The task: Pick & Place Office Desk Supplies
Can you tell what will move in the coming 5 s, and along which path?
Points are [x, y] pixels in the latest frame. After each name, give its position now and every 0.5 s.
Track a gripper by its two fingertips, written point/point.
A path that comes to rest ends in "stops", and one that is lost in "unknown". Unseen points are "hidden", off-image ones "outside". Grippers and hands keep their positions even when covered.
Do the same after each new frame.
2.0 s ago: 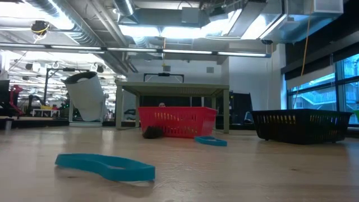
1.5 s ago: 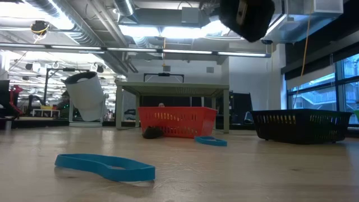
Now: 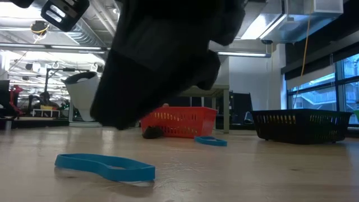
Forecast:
blue rubber band: [105, 167] [120, 158] [128, 154] [162, 126] [225, 72] hidden hidden hidden hidden hidden hidden
robot's left gripper: outside outside outside outside outside outside [101, 4]/[100, 3] [109, 11]/[108, 10] [117, 17]/[116, 16] [119, 30]/[119, 29] [126, 71]/[125, 71]
robot's right gripper: [111, 119]/[123, 124] [113, 178]/[130, 171] [126, 173]/[133, 169] [157, 150]/[157, 150] [248, 51]/[248, 51] outside outside outside outside outside outside

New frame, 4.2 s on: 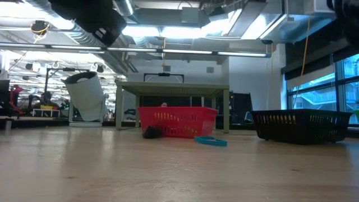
small black bundle: [153, 132] [153, 132] [153, 132] [153, 132] [153, 132] [153, 132] [153, 132] [152, 133] [148, 132] [151, 74] hidden
robot's left gripper: [117, 22]/[116, 22] [126, 39]/[126, 39] [127, 83]/[127, 83] [147, 101]/[145, 100] [139, 121]/[126, 124] [151, 118]/[141, 122] [150, 131]/[139, 136] [153, 134]/[149, 136] [142, 137]/[141, 137] [161, 22]/[161, 21] outside
robot's right gripper: outside outside outside [355, 0]/[354, 11] outside outside outside outside outside outside outside

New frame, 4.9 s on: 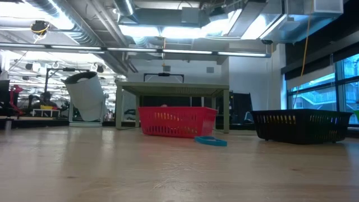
robot's left gripper: outside outside outside outside outside outside outside outside outside [189, 25]/[183, 16] [204, 96]/[197, 96]
robot's right gripper: outside outside outside outside outside [313, 20]/[313, 20] outside outside outside outside outside/[343, 9]

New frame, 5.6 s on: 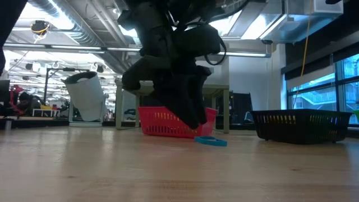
blue rubber band: [211, 141] [211, 141] [206, 137] [199, 139] [192, 140] [187, 141] [187, 141] [187, 141] [186, 127] [185, 82] [179, 40]
robot's left gripper: [203, 120]/[195, 125] [207, 136]/[199, 142] [198, 143]/[197, 143] [181, 137]/[181, 137] [190, 112]/[188, 112] [199, 121]/[184, 124] [200, 140]/[183, 147] [191, 155]/[191, 155] [177, 137]/[177, 137] [188, 82]/[188, 82] [188, 17]/[188, 17]
robot's right gripper: outside/[332, 3] outside outside outside outside outside outside outside outside outside outside

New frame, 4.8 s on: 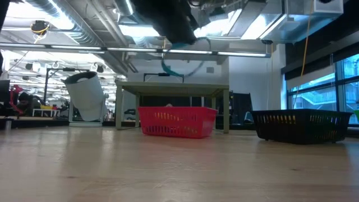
blue rubber band: [185, 58] [174, 26] [179, 13] [179, 9] [174, 5] [169, 2] hidden [213, 16] hidden hidden hidden
robot's left gripper: [190, 40]/[190, 40] outside outside outside outside outside outside outside outside outside outside
robot's right gripper: outside outside outside outside/[196, 5] outside outside outside outside [292, 23]/[292, 23] outside outside

